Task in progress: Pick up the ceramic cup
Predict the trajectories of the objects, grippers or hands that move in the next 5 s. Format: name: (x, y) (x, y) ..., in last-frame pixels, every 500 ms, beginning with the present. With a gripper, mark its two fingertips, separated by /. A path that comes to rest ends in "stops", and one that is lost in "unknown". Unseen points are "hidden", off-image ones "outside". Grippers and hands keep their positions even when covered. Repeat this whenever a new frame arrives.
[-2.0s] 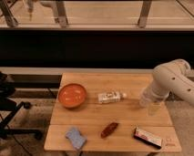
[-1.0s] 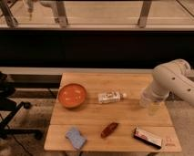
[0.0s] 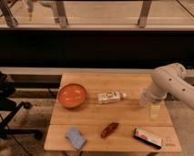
robot's right gripper: (151, 115)/(144, 90) (150, 116)/(142, 91) (149, 116)/(141, 92) stops

